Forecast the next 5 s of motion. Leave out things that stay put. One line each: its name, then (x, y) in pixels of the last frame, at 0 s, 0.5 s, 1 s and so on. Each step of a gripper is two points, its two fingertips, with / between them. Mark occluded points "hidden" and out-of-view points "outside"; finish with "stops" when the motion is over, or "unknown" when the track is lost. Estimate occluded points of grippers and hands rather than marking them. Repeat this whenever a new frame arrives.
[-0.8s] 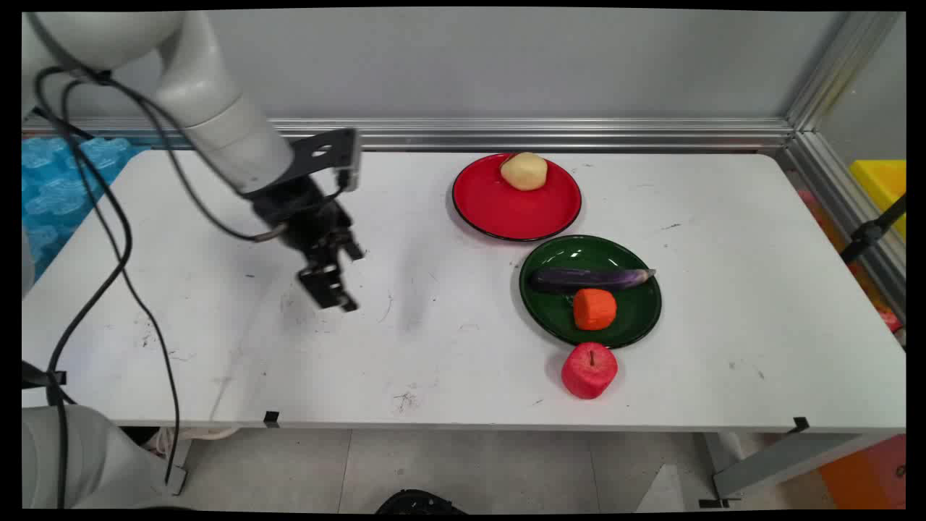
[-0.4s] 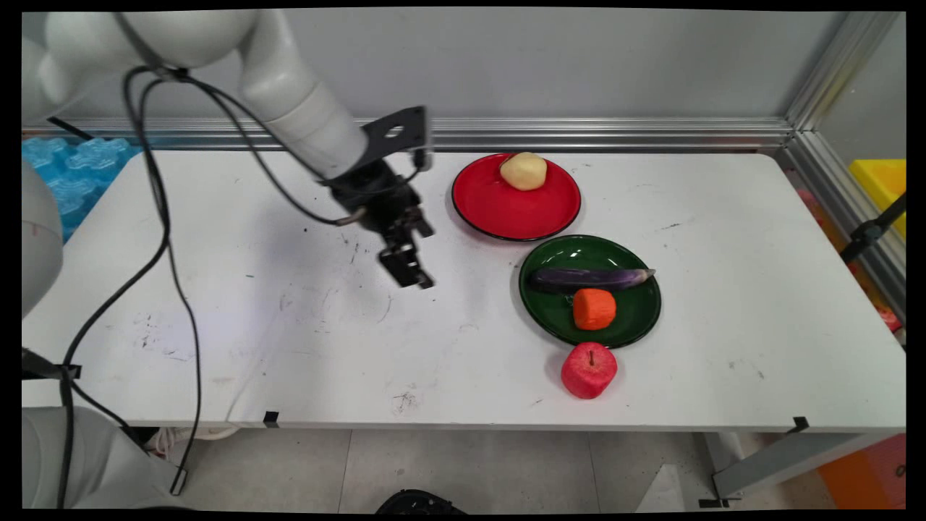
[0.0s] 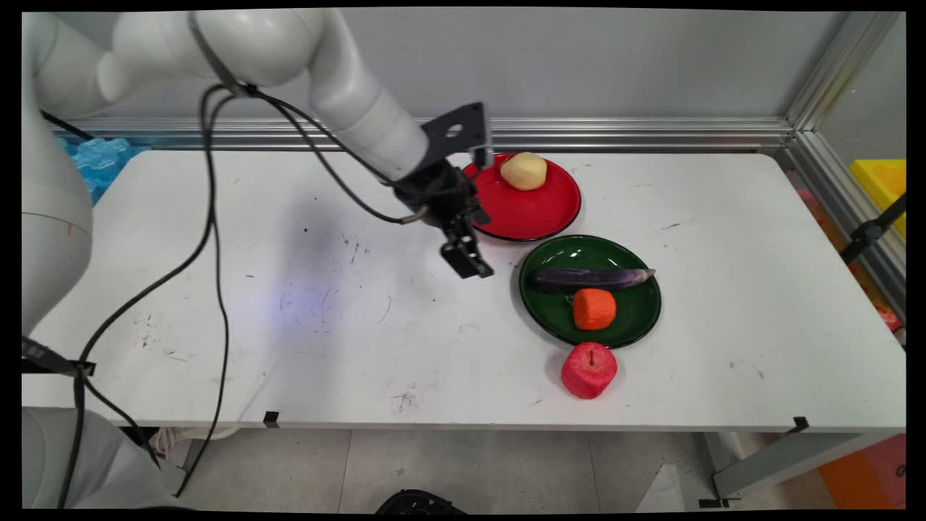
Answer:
purple eggplant: (590, 279) (590, 279) (590, 279) (590, 279) (591, 277) (601, 263) (577, 248) (511, 250) (453, 253) (437, 257) (438, 256)
black robot gripper: (489, 274)/(485, 220) (531, 278)/(531, 224) (547, 290)/(547, 239) (558, 297)/(557, 253) (560, 292)/(560, 265) (567, 277)/(567, 253) (541, 261)/(541, 238) (474, 258)/(476, 235) (415, 259)/(421, 234) (400, 263)/(408, 239) (405, 265)/(413, 236)

